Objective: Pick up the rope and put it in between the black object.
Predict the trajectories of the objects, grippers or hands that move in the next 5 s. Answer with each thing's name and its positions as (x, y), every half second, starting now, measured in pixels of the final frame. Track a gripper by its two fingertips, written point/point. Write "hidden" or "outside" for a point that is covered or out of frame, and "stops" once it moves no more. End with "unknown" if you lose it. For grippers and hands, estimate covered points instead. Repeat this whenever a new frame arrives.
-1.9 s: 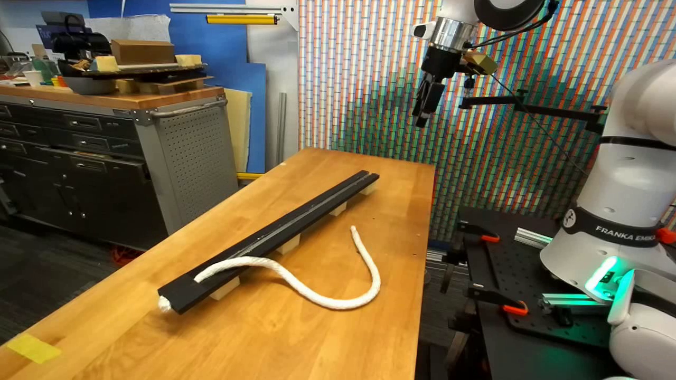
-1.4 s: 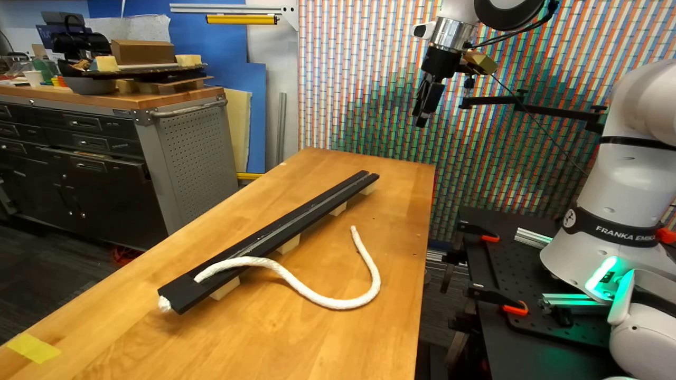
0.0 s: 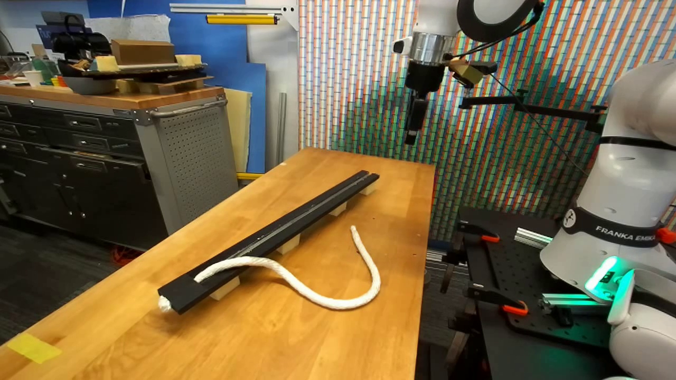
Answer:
gripper: (408, 131)/(409, 144) (404, 153)/(397, 168) (390, 173)/(374, 186) (370, 179)/(347, 187) (365, 176)/(342, 184) (365, 176)/(342, 184) (365, 176)/(342, 184) (365, 176)/(342, 184) (365, 176)/(342, 184) (372, 183)/(346, 191) (379, 201)/(351, 208)

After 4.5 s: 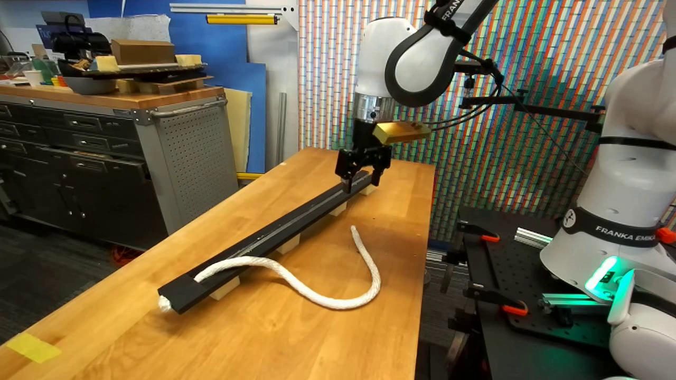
white rope: (295, 282) (295, 282) (295, 282) (295, 282) (295, 282) (295, 282) (296, 282) (295, 275) (294, 265) (292, 253) (283, 238)
gripper: (373, 185)/(347, 192) (379, 202)/(351, 208) (373, 218)/(342, 224) (365, 222)/(336, 227) (357, 229)/(342, 232) (355, 236)/(351, 237) (355, 232)/(352, 233) (348, 214)/(345, 215) (345, 191)/(341, 191) (348, 161)/(344, 161) (351, 136)/(348, 134)

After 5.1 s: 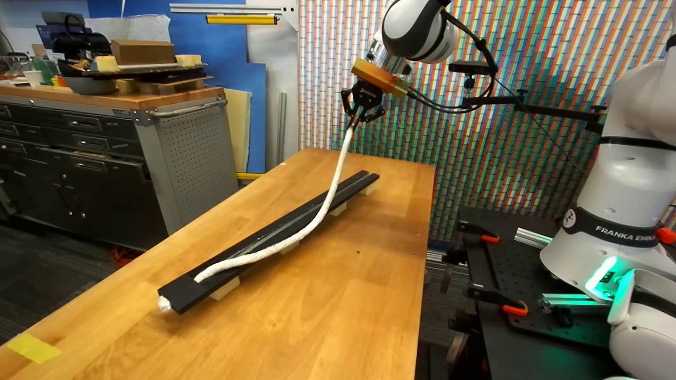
white rope: (281, 234) (276, 218) (276, 217) (277, 223) (278, 224) (276, 226) (275, 228) (274, 230) (279, 226) stops
gripper: (352, 131)/(349, 130) (354, 119)/(351, 117) (352, 125)/(349, 123) (355, 137)/(352, 135) (361, 149)/(358, 148) (363, 157)/(360, 156) (364, 164)/(361, 164) (363, 171)/(360, 170) (368, 171)/(365, 170) stops

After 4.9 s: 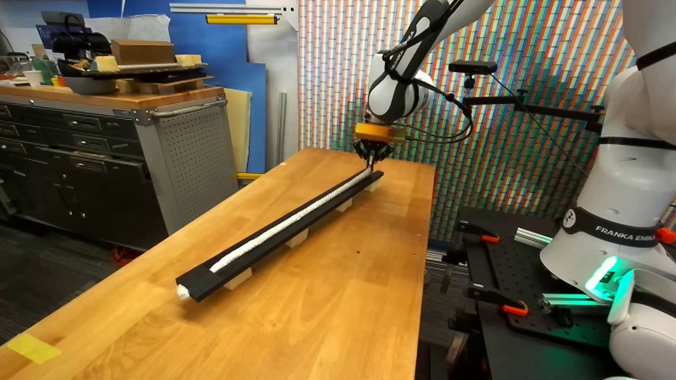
gripper: (371, 169)/(368, 169) (374, 172)/(371, 172) (375, 173)/(372, 172) (374, 173)/(372, 172) (373, 171)/(370, 170) (374, 171)/(370, 170) (383, 170)/(366, 164) (381, 165)/(358, 156) (370, 153)/(345, 142) (353, 156)/(324, 148) (343, 170)/(312, 170)

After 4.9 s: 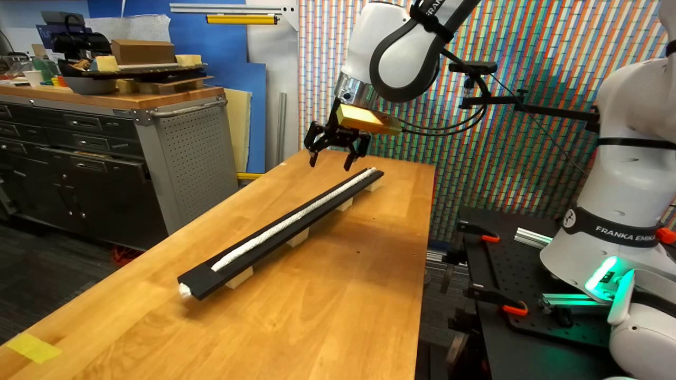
gripper: (344, 169)/(313, 166) (346, 168)/(318, 175) (348, 167)/(324, 177) (352, 169)/(327, 179) (344, 173)/(319, 184) (312, 190)/(284, 207) (287, 212)/(254, 236) (257, 214)/(220, 238) (235, 233)/(199, 254) (220, 246)/(209, 251) (218, 254)/(218, 254)

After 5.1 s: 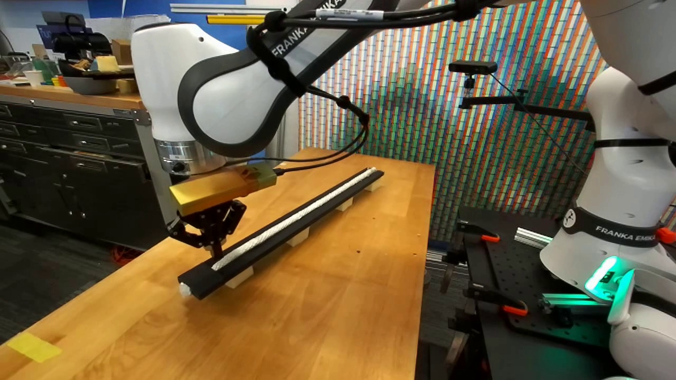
gripper: (219, 256)/(218, 256) (218, 263)/(218, 263) (219, 263)/(218, 263) (219, 264)/(219, 265) (217, 263)/(217, 264) (219, 262)/(218, 262) (228, 262)/(227, 263) (228, 257)/(227, 257) (230, 254)/(230, 254) (237, 254)/(236, 254) (238, 254)/(237, 254)

